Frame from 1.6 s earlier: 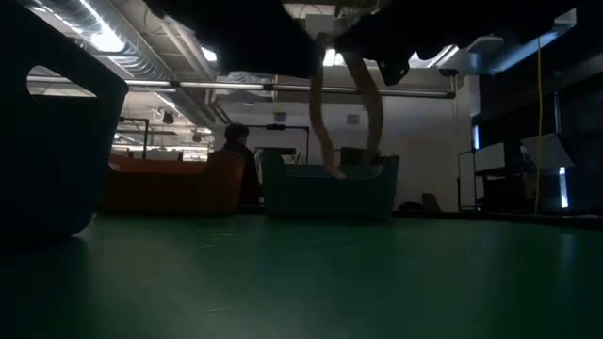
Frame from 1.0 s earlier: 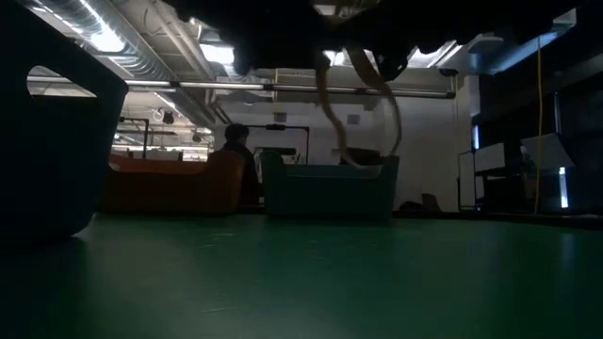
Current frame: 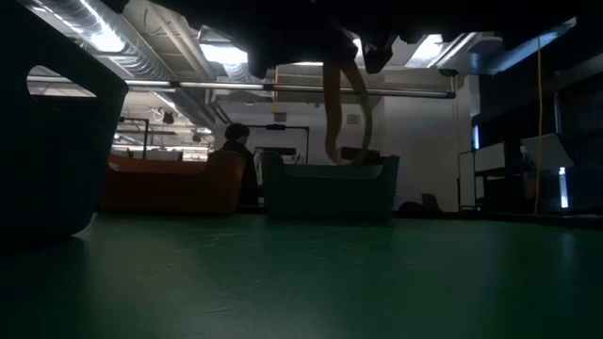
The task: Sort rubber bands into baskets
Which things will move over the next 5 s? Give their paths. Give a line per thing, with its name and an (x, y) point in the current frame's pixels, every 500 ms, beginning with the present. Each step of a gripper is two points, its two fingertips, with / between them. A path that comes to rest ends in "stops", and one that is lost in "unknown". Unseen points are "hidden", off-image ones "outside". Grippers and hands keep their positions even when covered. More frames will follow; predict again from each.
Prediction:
robot's left gripper: (355, 54)/(355, 53) (300, 35)/(300, 34) outside outside outside (151, 1)/outside (174, 12)/outside (193, 31)/(186, 18) (197, 34)/(190, 22) (233, 39)/(229, 28) (314, 39)/(316, 27)
robot's right gripper: outside outside outside/(324, 9) outside/(326, 20) outside/(330, 33) outside/(328, 27) (525, 84)/(510, 123) outside outside (465, 117)/(465, 118) (378, 51)/(378, 51)

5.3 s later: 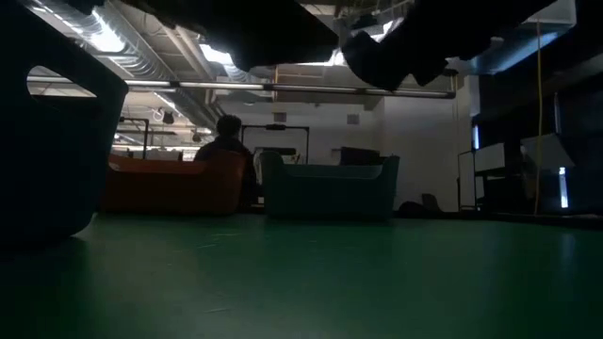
small dark band: (366, 58) (358, 56) (350, 54) (299, 58) (219, 66) (190, 96) hidden hidden hidden hidden hidden
robot's left gripper: (332, 54)/(336, 43) (344, 57)/(348, 44) (347, 46)/(348, 45) (292, 45)/(292, 44) (219, 60)/(220, 60) (192, 92)/(193, 92) (181, 102)/(186, 106) (184, 117)/(189, 117) (157, 148)/(164, 148) (155, 175)/(162, 174) (154, 197)/(162, 200)
robot's right gripper: (360, 58)/(360, 59) (343, 52)/(343, 54) (340, 47)/(340, 50) (340, 21)/(333, 53) (341, 22)/(334, 58) (342, 24)/(334, 59) (343, 26)/(335, 61) (344, 29)/(336, 63) (352, 47)/(343, 76) (353, 49)/(343, 78) (355, 92)/(345, 111)

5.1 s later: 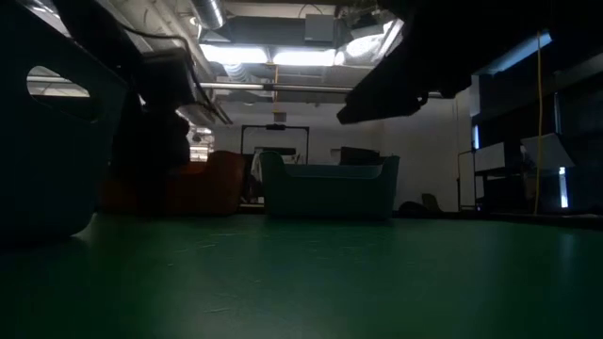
robot's left gripper: (150, 202)/(159, 206) (148, 218)/(151, 221) (178, 192)/(178, 192) (165, 181)/(166, 181) (122, 191)/(135, 194) (116, 215)/(131, 218) (134, 216)/(135, 216) (180, 160)/(181, 160) (196, 142)/(198, 143) (184, 149)/(193, 149) (212, 111)/(219, 104)

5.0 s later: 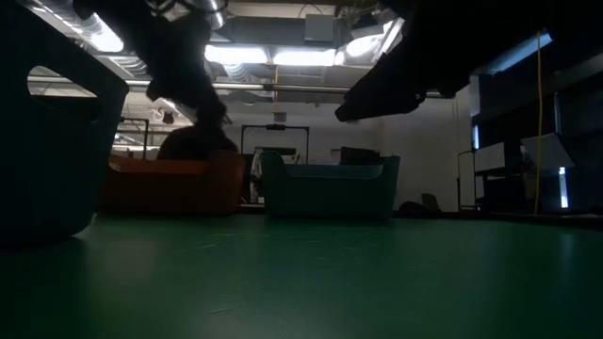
long black band: hidden hidden hidden hidden hidden hidden hidden (499, 131) (410, 102) (360, 99) (359, 92)
robot's left gripper: (212, 111)/(219, 104) (223, 84)/(223, 71) (214, 67)/(209, 48) (220, 64)/(216, 46) (221, 66)/(218, 48) (221, 65)/(218, 48) (223, 68)/(221, 51) (245, 70)/(245, 53) (266, 86)/(269, 61) (308, 81)/(313, 50) (331, 87)/(337, 58)
robot's right gripper: (351, 86)/(341, 106) (348, 82)/(338, 102) outside/(466, 62) outside outside outside outside (449, 62)/(448, 62) (377, 48)/(377, 49) (342, 42)/(342, 43) (332, 26)/(332, 27)

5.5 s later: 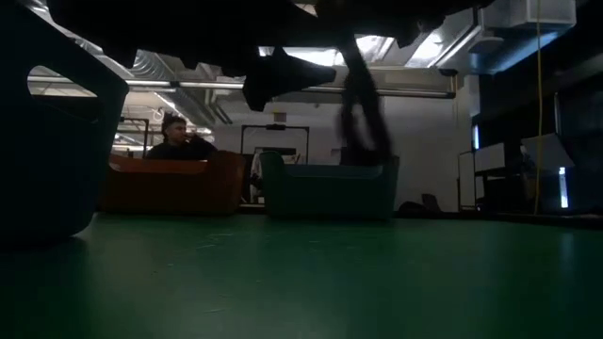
long black band: (358, 85) (354, 79) (329, 91) (328, 98) (333, 102) (296, 127) (239, 101) (192, 88) (185, 125) (179, 163) (173, 193)
robot's left gripper: (336, 73)/(339, 40) (337, 66)/(334, 30) (336, 56)/(335, 41) (335, 51)/(335, 50) (332, 73)/(332, 73) (298, 101)/(299, 101) (236, 60)/(237, 59) (193, 86)/(195, 87) (176, 110)/(181, 112) (153, 129)/(161, 131) (155, 114)/(162, 112)
robot's right gripper: (327, 11)/(327, 12) (310, 0)/(310, 1) (304, 2)/(304, 3) (300, 6)/(301, 13) (335, 1)/(331, 28) (349, 33)/(343, 53) (352, 39)/(345, 58) stops

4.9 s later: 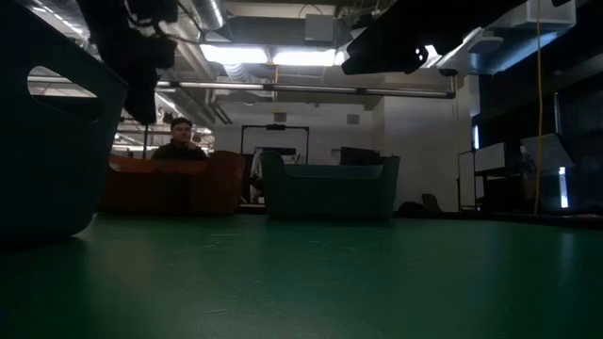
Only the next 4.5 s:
short thick black band: hidden hidden hidden hidden hidden hidden (505, 126) (447, 99) (390, 88) (361, 99)
robot's left gripper: (146, 124)/(153, 123) (188, 110)/(193, 103) (200, 113)/(202, 102) (204, 123)/(207, 114) (206, 121)/(208, 112) (208, 121)/(210, 113) (226, 96)/(227, 86) (271, 63)/(273, 47) (315, 65)/(317, 43) (340, 92)/(344, 71)
robot's right gripper: (352, 39)/(346, 59) (410, 100)/(392, 116) outside outside outside outside (589, 174)/(587, 174) (442, 76)/(442, 77) (364, 76)/(364, 77) (351, 94)/(351, 94)

